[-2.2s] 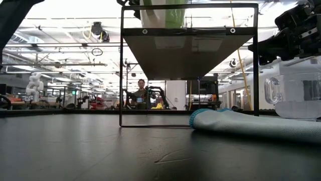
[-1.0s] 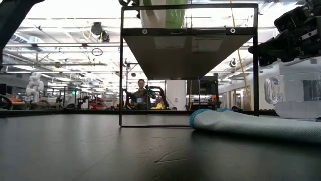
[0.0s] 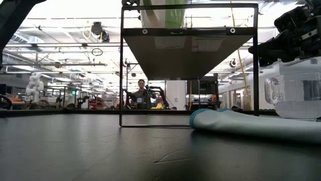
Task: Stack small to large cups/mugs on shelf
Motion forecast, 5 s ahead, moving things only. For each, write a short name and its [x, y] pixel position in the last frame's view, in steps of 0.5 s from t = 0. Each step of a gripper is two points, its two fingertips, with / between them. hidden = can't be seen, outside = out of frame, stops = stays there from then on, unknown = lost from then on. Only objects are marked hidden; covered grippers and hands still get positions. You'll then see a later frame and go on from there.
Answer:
left gripper: [147, 13]/[141, 20] [147, 13]/[141, 20] outside [140, 6]/[131, 17] [128, 8]/[119, 20] [109, 11]/[99, 24] [98, 17]/[91, 31] [86, 23]/[82, 38] [75, 29]/[73, 45] [73, 34]/[73, 50] [72, 39]/[73, 55]
right gripper: [248, 49]/[249, 51] [248, 49]/[249, 51] [248, 49]/[249, 52] [248, 49]/[249, 52] [248, 49]/[249, 52] [248, 50]/[249, 52] [248, 49]/[249, 52] [248, 49]/[249, 51] [248, 48]/[249, 51] [248, 38]/[253, 50] [247, 29]/[257, 48]

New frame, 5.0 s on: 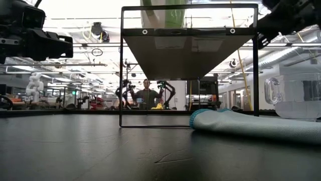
clear plastic mug: [297, 96] [297, 96] [297, 96] [297, 96] [297, 96] [297, 96] [297, 96] [298, 96] [302, 94] [290, 85] [260, 72]
right gripper: [247, 29]/[257, 48] [263, 39]/[258, 46] [277, 56]/[259, 49] [284, 62]/[260, 52] [286, 69]/[263, 55] [289, 76]/[268, 60] [293, 82]/[273, 66] [297, 87]/[275, 69] [298, 89]/[280, 72] [284, 80]/[276, 66] [261, 65]/[259, 55]

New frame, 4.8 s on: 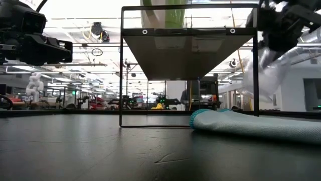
clear plastic mug: [264, 76] [254, 66] [247, 59] [248, 59] [242, 42] [229, 17] [215, 7] [200, 7] [185, 7] hidden hidden
right gripper: [263, 68]/[261, 56] [258, 60]/[257, 53] [254, 53]/[253, 50] [253, 55]/[253, 51] [247, 39]/[248, 39] [233, 13]/[234, 15] [218, 2]/[221, 4] [205, 3]/[208, 8] [192, 4]/[196, 11] [182, 6]/[186, 14] [178, 9]/[183, 17]

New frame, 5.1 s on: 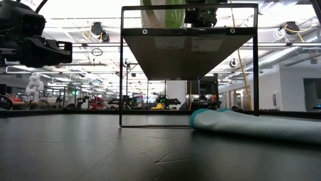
left gripper: [72, 44]/[72, 61] [72, 45]/[71, 62] [72, 45]/[71, 62] [72, 46]/[71, 63] [72, 47]/[71, 64] [72, 46]/[71, 64] [72, 44]/[72, 61] [72, 41]/[72, 58] [72, 39]/[73, 56] [69, 34]/[71, 53] [68, 32]/[70, 51]
right gripper: [178, 9]/[183, 17] [178, 10]/[183, 18] [177, 14]/[182, 22] [176, 16]/[181, 23] [175, 15]/[184, 26] [181, 10]/[190, 27] [201, 7]/[213, 21] [224, 17]/[239, 18] [237, 25]/[248, 34] [245, 36]/[253, 44] [247, 35]/[251, 42]

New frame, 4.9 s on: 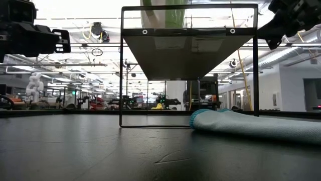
left gripper: [68, 32]/[70, 51] [68, 32]/[70, 52] [67, 32]/[69, 52] [67, 33]/[69, 53] [68, 34]/[69, 54] [68, 34]/[70, 53] [69, 38]/[68, 50] [78, 45]/[77, 50] [81, 47]/[80, 51] stops
right gripper: [247, 33]/[252, 40] [246, 45]/[247, 47] [243, 52]/[245, 55] [241, 60]/[243, 62] [240, 57]/[241, 59] [242, 48]/[241, 55] [239, 50]/[240, 53] [240, 50]/[241, 53] [244, 49]/[245, 52] stops

